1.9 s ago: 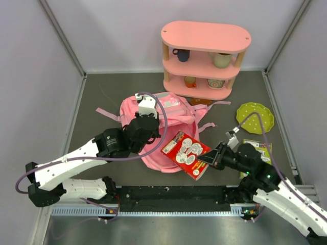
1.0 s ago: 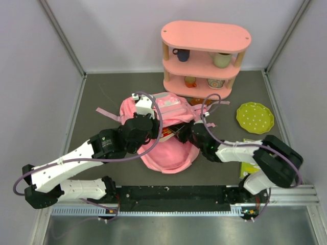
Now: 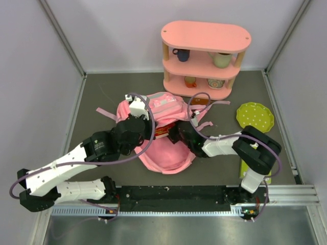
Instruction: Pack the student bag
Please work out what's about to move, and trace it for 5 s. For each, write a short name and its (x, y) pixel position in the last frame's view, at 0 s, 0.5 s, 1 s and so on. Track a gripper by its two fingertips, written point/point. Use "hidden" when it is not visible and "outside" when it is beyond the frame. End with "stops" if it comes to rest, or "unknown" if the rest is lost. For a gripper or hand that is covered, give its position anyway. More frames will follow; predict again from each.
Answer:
pink backpack: (158, 130) (158, 130) (153, 128) (153, 129) (153, 129) (149, 130) (136, 125) (122, 134) (118, 137) stops
red book with white speech bubbles: (160, 121) (159, 120) (154, 120) (152, 121) (151, 122) hidden (132, 123) (112, 131) (109, 133) stops
robot's left gripper: (156, 122)/(156, 122) (155, 123)/(155, 123) (151, 124)/(151, 124) (151, 125)/(151, 125) (144, 126)/(144, 126) (145, 136)/(145, 136) (125, 127)/(125, 127) (103, 132)/(103, 132) (99, 135)/(99, 135) (94, 137)/(94, 137) (93, 136)/(93, 136)
robot's right gripper: (157, 120)/(164, 131) (163, 129)/(164, 130) (151, 127)/(155, 131) (157, 131)/(166, 138) (181, 135)/(192, 139) (182, 146)/(191, 151) (154, 125)/(155, 125) (140, 141)/(140, 141) (152, 130)/(162, 131) (163, 122)/(170, 123) (159, 122)/(165, 122)

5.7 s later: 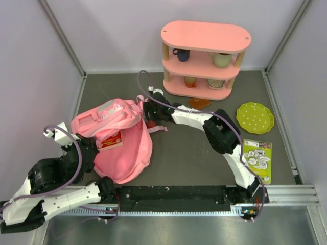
pink backpack: (116, 138) (115, 139) (114, 139) (112, 140) (107, 141) (104, 142) (106, 141) (116, 141) (123, 143) stops
red book with white speech bubbles: (107, 134) (106, 134) (105, 135) (103, 136) (99, 137) (96, 138) hidden hidden hidden hidden hidden
red book with colourful illustration: (143, 114) (143, 115) (143, 115) (141, 115) (138, 116) (138, 116) (141, 113) (148, 110) (152, 109) stops
robot's left gripper: (93, 137)/(93, 137) (93, 137)/(93, 137) (93, 138)/(93, 138) (93, 139)/(93, 139) (89, 138)/(89, 138) (89, 138)/(89, 138) (101, 137)/(101, 137) (138, 139)/(138, 139) (133, 140)/(142, 144) (125, 109)/(146, 112) (142, 99)/(159, 98)
robot's right gripper: (144, 120)/(154, 118) (141, 122)/(152, 119) (149, 125)/(160, 123) (144, 130)/(159, 124) (131, 128)/(145, 120) (133, 128)/(148, 123) (144, 128)/(160, 125) (169, 132)/(186, 132) (181, 140)/(198, 140) (182, 136)/(198, 137) (179, 139)/(195, 140)

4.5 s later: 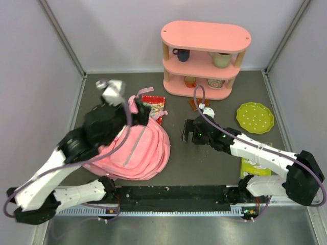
pink backpack: (123, 143) (123, 143) (123, 143) (123, 144) (122, 146) (122, 150) (122, 151) (122, 151) (124, 150) (127, 148) (140, 137)
red book with colourful illustration: (153, 109) (153, 110) (153, 110) (156, 111) (163, 117) (179, 141) (184, 151) (185, 152) (185, 152) (187, 153) (194, 154)
robot's left gripper: (129, 104)/(150, 107) (143, 98)/(160, 97) (143, 96)/(158, 93) (141, 99)/(155, 97) (156, 107)/(167, 106) (188, 131)/(198, 132) (182, 125)/(197, 127) (120, 139)/(137, 131) (90, 157)/(102, 142) (97, 158)/(109, 144) (114, 129)/(126, 120)
robot's right gripper: (182, 137)/(198, 138) (179, 139)/(195, 140) (178, 141)/(194, 142) (177, 145)/(193, 146) (183, 139)/(198, 143) (196, 146)/(210, 153) (207, 143)/(219, 149) (188, 151)/(205, 151) (184, 151)/(201, 150) (177, 144)/(194, 140) (180, 141)/(197, 140)

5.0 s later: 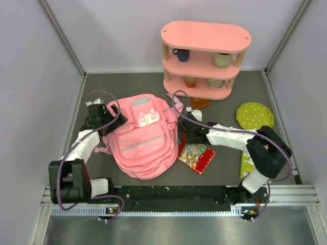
red book with colourful illustration: (194, 154) (195, 155) (197, 156) (198, 157) (198, 157) (198, 158) (196, 156) (197, 154) (207, 147) (205, 142) (198, 141)
robot's left gripper: (114, 128)/(127, 120) (110, 117)/(124, 110) (157, 147)/(172, 148) (174, 159)/(190, 159) (181, 168)/(196, 166) (186, 170)/(201, 168) (181, 166)/(197, 167) (181, 165)/(197, 167) (187, 142)/(203, 145) (181, 143)/(195, 143) (185, 138)/(197, 138)
robot's right gripper: (181, 141)/(198, 140) (190, 146)/(207, 149) (202, 151)/(219, 154) (200, 152)/(216, 154) (197, 154)/(212, 155) (200, 156)/(211, 158) (202, 157)/(207, 158) (206, 158)/(206, 158) (217, 151)/(218, 151) (218, 148)/(218, 148) (210, 148)/(210, 148)

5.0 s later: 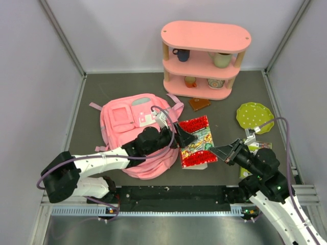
red book with colourful illustration: (197, 141) (187, 141) (168, 134) (169, 128) (170, 123) (171, 123) (184, 126) (197, 130) (205, 133) stops
robot's left gripper: (186, 137)/(197, 137) (185, 133)/(187, 133) (157, 125)/(159, 124) (163, 120)/(165, 119) (167, 117)/(168, 116) (167, 117)/(168, 116) (166, 124)/(172, 120) (147, 139)/(162, 141) (148, 155)/(161, 163) (146, 161)/(156, 167) (150, 165)/(152, 167)
robot's right gripper: (209, 148)/(209, 148) (204, 148)/(206, 150) (198, 147)/(204, 152) (181, 147)/(185, 152) (180, 135)/(182, 141) (178, 135)/(178, 137) (181, 138)/(182, 139) (204, 140)/(205, 141) (208, 143)/(209, 145) stops

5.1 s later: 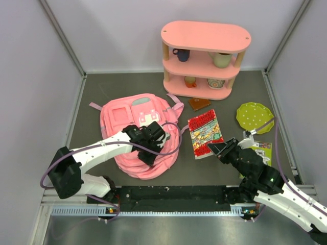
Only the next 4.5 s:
pink backpack: (140, 135) (144, 134) (146, 132) (145, 133) stops
red book with colourful illustration: (206, 134) (207, 138) (202, 144) (179, 152) (162, 145) (147, 134) (143, 127) (144, 128) (144, 128) (141, 127)
robot's left gripper: (151, 166)/(151, 166) (160, 150)/(160, 150) (151, 127)/(151, 127) (151, 125)/(151, 125) (152, 124)/(152, 124) (150, 125)/(150, 125) (148, 125)/(148, 125) stops
robot's right gripper: (208, 144)/(209, 146) (211, 147)/(212, 149) (207, 155)/(209, 156) (187, 158)/(188, 159) (170, 150)/(171, 151) (149, 138)/(150, 139) (143, 131)/(145, 133) (143, 132)/(151, 138) (147, 138)/(149, 139) (144, 138)/(151, 142)

